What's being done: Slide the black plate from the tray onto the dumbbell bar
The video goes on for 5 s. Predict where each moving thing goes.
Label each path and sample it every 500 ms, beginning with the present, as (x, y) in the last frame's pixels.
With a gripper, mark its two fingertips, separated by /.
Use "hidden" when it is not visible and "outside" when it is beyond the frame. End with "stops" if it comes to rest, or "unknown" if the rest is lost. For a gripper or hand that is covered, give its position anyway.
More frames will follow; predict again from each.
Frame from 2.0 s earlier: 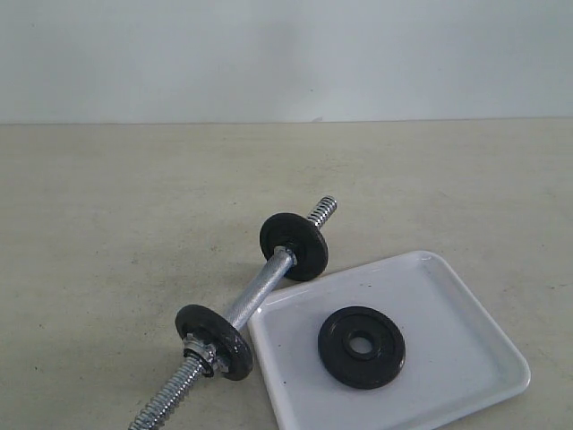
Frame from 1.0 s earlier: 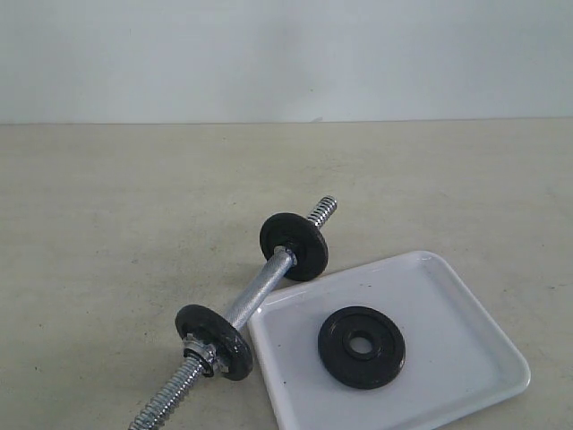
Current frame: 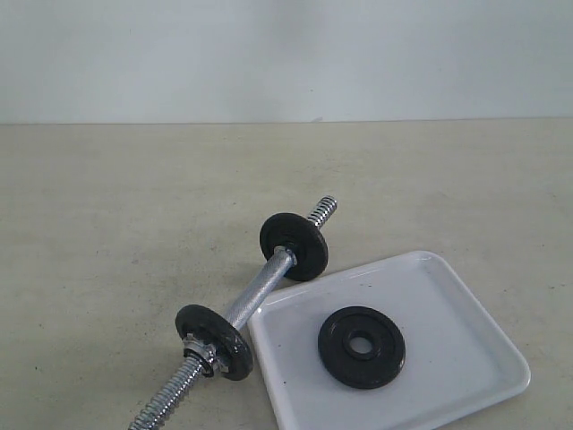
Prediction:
robot's right gripper: outside outside outside outside outside outside (454, 237)/(478, 207) (539, 140)/(556, 142) (383, 194)/(383, 194) (570, 59)/(570, 59) (534, 279)/(534, 279)

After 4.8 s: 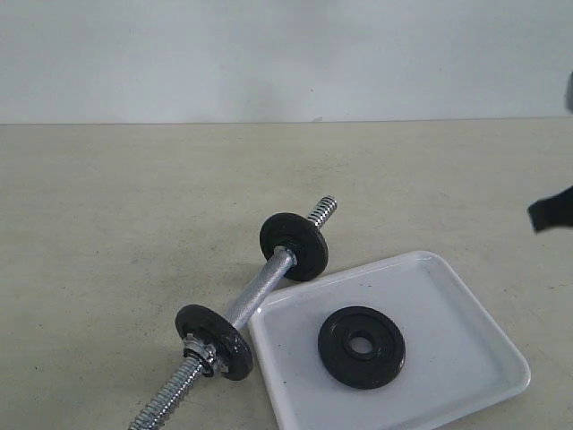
chrome dumbbell bar with two plates: (244, 306) (244, 306) (244, 306) (244, 306) (244, 306) (244, 306) (244, 306) (242, 305) (235, 300) (223, 294) (207, 286)
black weight plate: (361, 348) (361, 348) (361, 348) (361, 348) (361, 348) (361, 348) (361, 348) (361, 348) (361, 348) (351, 342) (327, 327)
white tray: (383, 347) (383, 347) (383, 347) (383, 347) (383, 347) (383, 347) (383, 347) (383, 347) (383, 347) (373, 343) (347, 335)
robot's left gripper: outside outside outside/(35, 315) (91, 279)/(135, 289) (195, 228)/(232, 243) (233, 238)/(273, 270) (244, 264)/(285, 290) (242, 258)/(285, 284) (240, 253)/(283, 279) (229, 265)/(271, 291) (232, 267)/(249, 277)
robot's right gripper: outside (468, 340)/(507, 331) (409, 326)/(477, 339) (400, 320)/(466, 337) (387, 283)/(451, 299) (385, 266)/(448, 280) (386, 253)/(449, 266) (388, 257)/(451, 270) (388, 257)/(451, 270) (403, 258)/(437, 266) (419, 261)/(420, 261)

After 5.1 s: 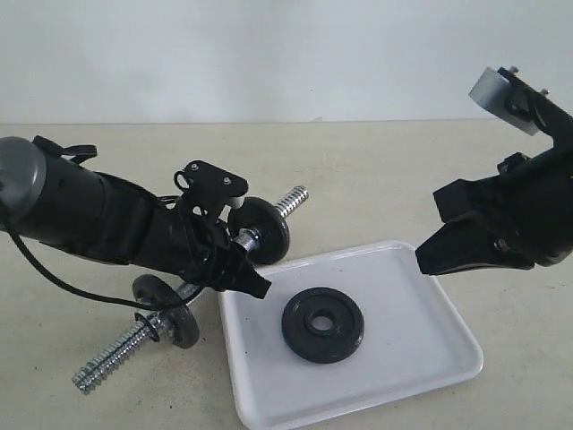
chrome dumbbell bar with two plates: (204, 283) (203, 284) (184, 268) (163, 283) (143, 297) (128, 306) (125, 302) (123, 299) (116, 293) stops
robot's left gripper: (231, 267)/(247, 276) (231, 264)/(246, 273) (212, 236)/(229, 247) (189, 277)/(204, 292) (178, 263)/(193, 281) (160, 266)/(176, 285) (157, 260)/(173, 279) (157, 260)/(173, 279) (146, 254)/(162, 273) stops
robot's right gripper: (420, 261)/(420, 261) (420, 258)/(420, 258) (419, 257)/(419, 257) (418, 257)/(418, 257) (353, 272)/(353, 272) (310, 268)/(311, 268) (310, 270)/(310, 270) (313, 264)/(313, 264) (277, 261)/(350, 243) (272, 243)/(354, 226) (255, 338)/(331, 299)

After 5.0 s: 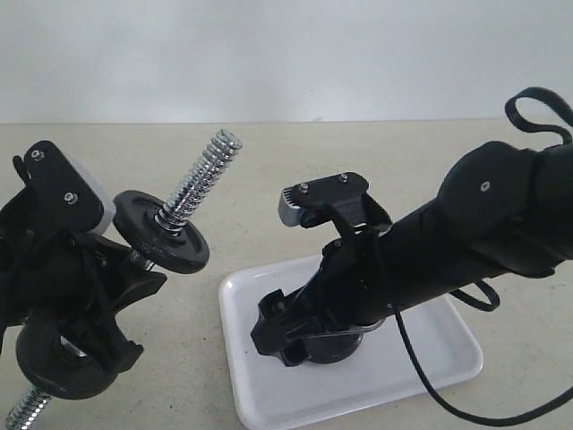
robot's right gripper: (255, 338)/(331, 299) (271, 339)/(335, 287) (282, 352)/(333, 308) (313, 360)/(349, 302) (307, 316)/(355, 272) (308, 318)/(364, 282) (268, 349)/(330, 292) (273, 350)/(332, 290) (286, 356)/(344, 294) (288, 358)/(348, 299) (275, 365)/(341, 313)

